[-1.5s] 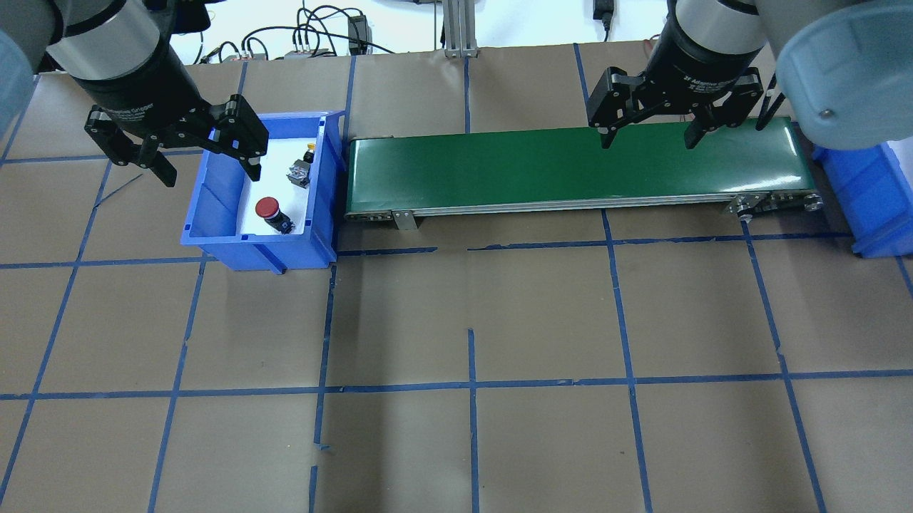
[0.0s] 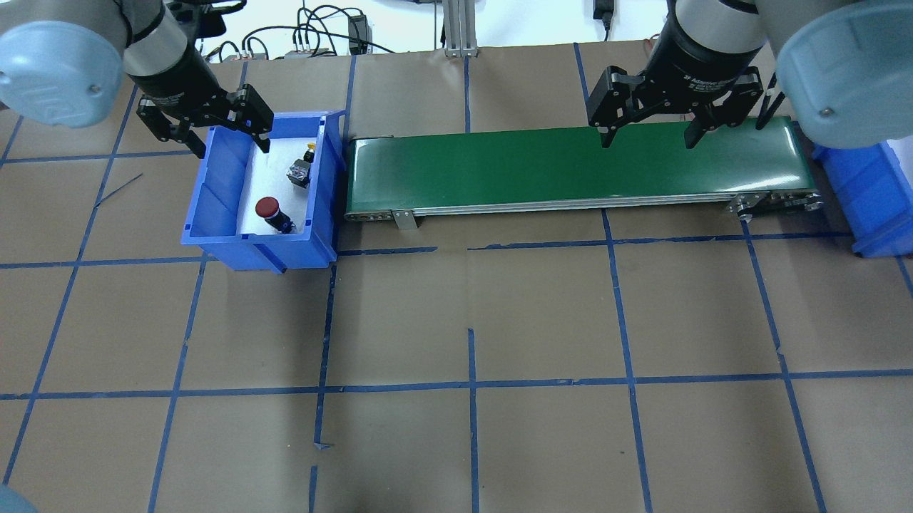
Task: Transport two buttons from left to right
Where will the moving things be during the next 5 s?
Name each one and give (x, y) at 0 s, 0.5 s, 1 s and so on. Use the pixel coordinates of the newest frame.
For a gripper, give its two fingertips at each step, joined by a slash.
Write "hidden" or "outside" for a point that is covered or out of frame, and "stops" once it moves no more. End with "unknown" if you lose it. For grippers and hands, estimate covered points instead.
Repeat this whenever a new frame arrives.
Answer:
red push button: (272, 214) (272, 214) (272, 214) (272, 214) (272, 214) (272, 214) (271, 211) (257, 176) (271, 153) (319, 151) (359, 157)
robot's left gripper: (200, 152)/(261, 147) (224, 167)/(278, 167) (233, 189)/(284, 192) (239, 201)/(289, 205) (244, 204)/(290, 207) (250, 204)/(289, 206) (256, 199)/(281, 201) (241, 167)/(264, 167) (252, 146)/(277, 140) (307, 144)/(330, 135) (341, 152)/(362, 141)

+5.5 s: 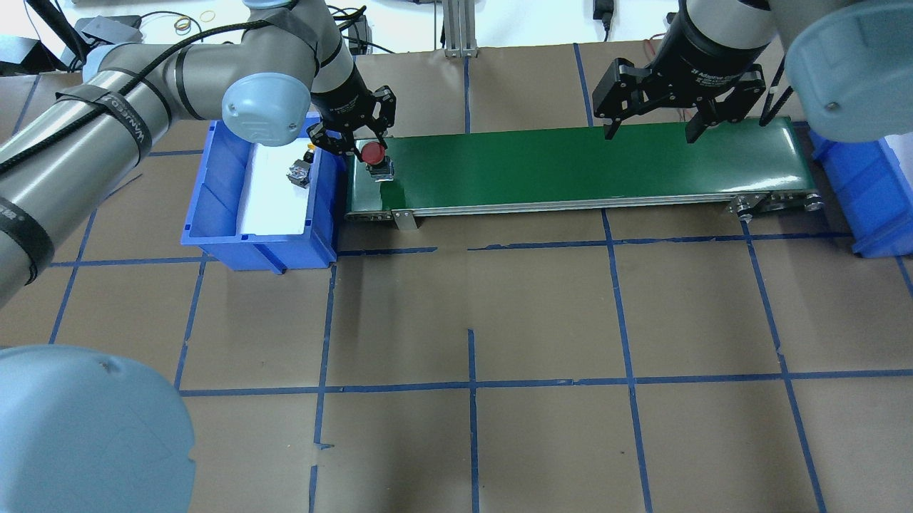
red push button: (377, 161) (387, 164) (395, 165) (404, 165) (410, 164) (418, 163) (425, 162) (432, 162) (440, 162) (446, 162) (454, 161)
robot's left gripper: (360, 155)/(380, 144) (370, 158)/(389, 147) (373, 162)/(414, 135) (350, 135)/(399, 109) (285, 128)/(338, 111) (236, 137)/(287, 132) (224, 153)/(269, 159) (233, 157)/(276, 164) (239, 154)/(280, 161) (255, 151)/(294, 157) (261, 149)/(300, 154)
robot's right gripper: (610, 133)/(685, 137) (611, 129)/(686, 134) (624, 124)/(700, 127) (631, 126)/(708, 130) (631, 127)/(708, 131) (632, 127)/(709, 131) (657, 116)/(731, 116) (724, 110)/(792, 98) (777, 124)/(832, 94) (790, 138)/(823, 100) (796, 147)/(809, 102)

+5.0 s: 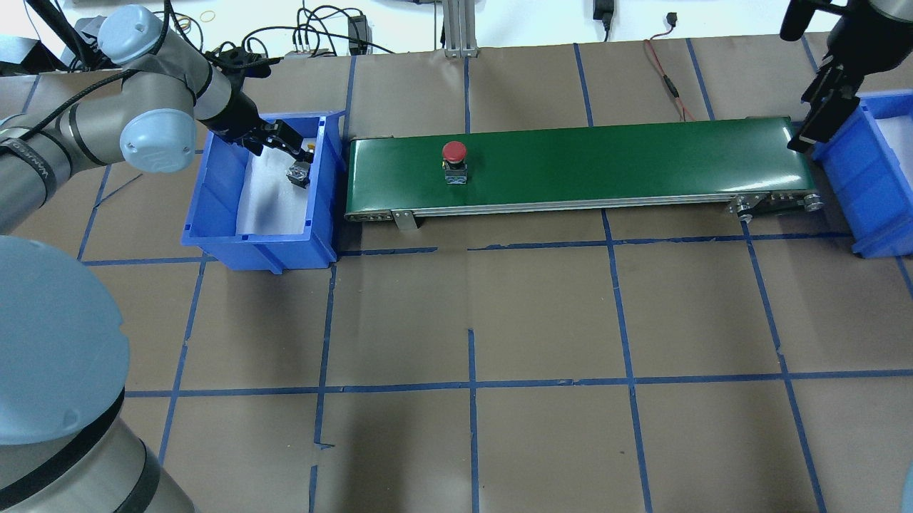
red push button: (454, 161) (459, 161) (467, 160) (476, 160) (485, 160) (493, 160) (501, 159) (508, 159) (515, 158) (520, 158) (529, 158)
yellow push button: (302, 167) (302, 167) (302, 167) (302, 167) (302, 167) (302, 167) (297, 161) (290, 153) (281, 146) (271, 145) (310, 152)
robot's left gripper: (260, 149)/(299, 154) (266, 147)/(305, 152) (269, 148)/(307, 153) (272, 152)/(310, 157) (275, 158)/(312, 162) (278, 162)/(315, 166) (285, 167)/(315, 170) (288, 164)/(307, 167) (264, 151)/(283, 154) (268, 150)/(291, 149) (321, 153)/(345, 148)
robot's right gripper: (796, 147)/(809, 102) (783, 170)/(788, 125) (755, 186)/(758, 141) (755, 174)/(749, 127) (744, 176)/(736, 128) (725, 174)/(715, 127) (717, 174)/(707, 127) (710, 174)/(698, 127) stops

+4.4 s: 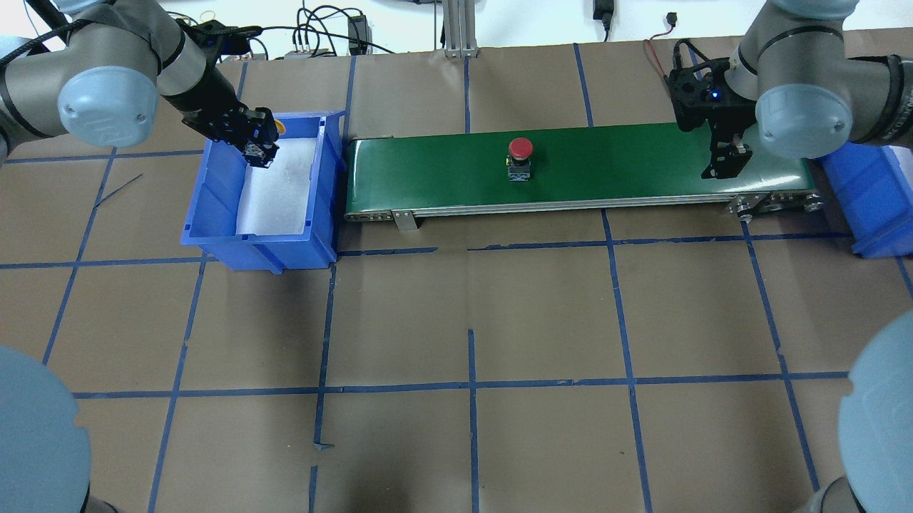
red push button: (519, 158) (528, 158) (536, 158) (544, 158) (552, 157) (561, 157) (569, 155) (576, 155) (584, 155) (592, 155) (602, 154)
yellow push button: (265, 144) (304, 151) (343, 158) (376, 164) (391, 166) (401, 165) (407, 163) (415, 162) (422, 162) (430, 162) (438, 162)
robot's left gripper: (258, 150)/(280, 150) (316, 151)/(339, 147) (342, 165)/(365, 160) (367, 170)/(390, 165) (375, 170)/(399, 164) (364, 169)/(413, 159) (326, 160)/(382, 152) (219, 176)/(286, 169) (190, 181)/(267, 178) (184, 186)/(261, 181) (179, 189)/(257, 183)

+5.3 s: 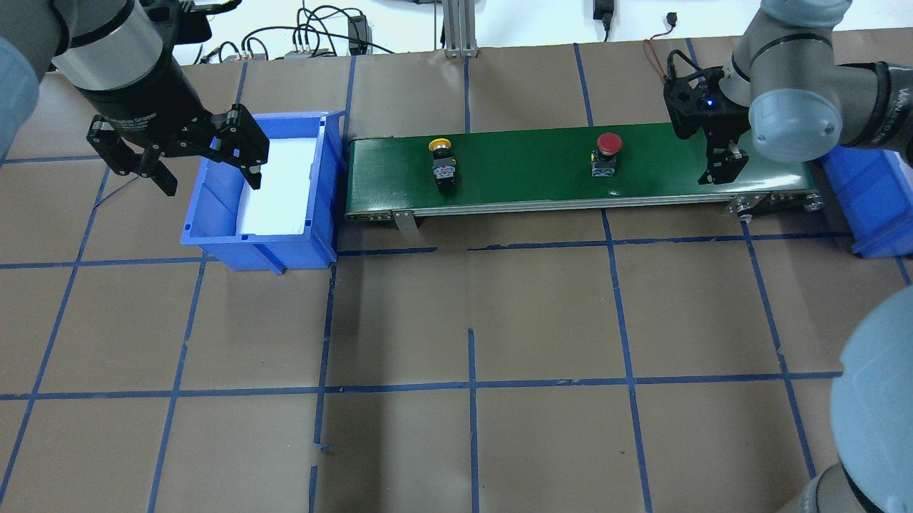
red push button: (606, 154) (614, 154) (623, 154) (630, 153) (637, 152) (646, 152) (656, 152) (663, 151) (670, 151) (679, 151) (687, 150)
yellow push button: (442, 161) (450, 161) (458, 161) (466, 160) (473, 160) (481, 160) (490, 159) (498, 158) (503, 158) (513, 158) (522, 158)

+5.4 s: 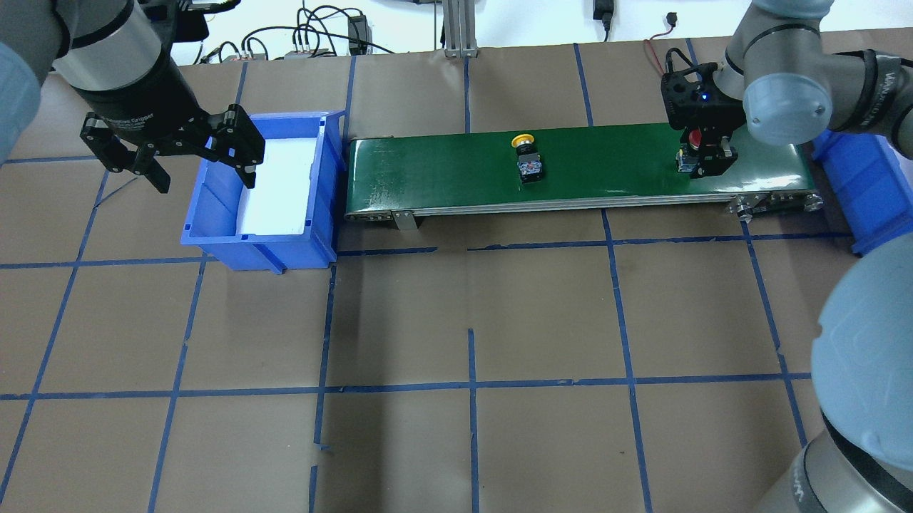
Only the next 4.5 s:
red push button: (692, 150) (750, 134) (845, 97) hidden hidden hidden (912, 161) stops
yellow push button: (528, 157) (537, 157) (544, 157) (552, 155) (560, 155) (568, 155) (576, 155) (583, 154) (590, 154) (599, 154)
robot's right gripper: (698, 176)/(689, 145) (718, 150)/(714, 134) (857, 119)/(851, 101) outside outside outside outside/(910, 148) outside outside/(908, 94) (799, 138)/(828, 102)

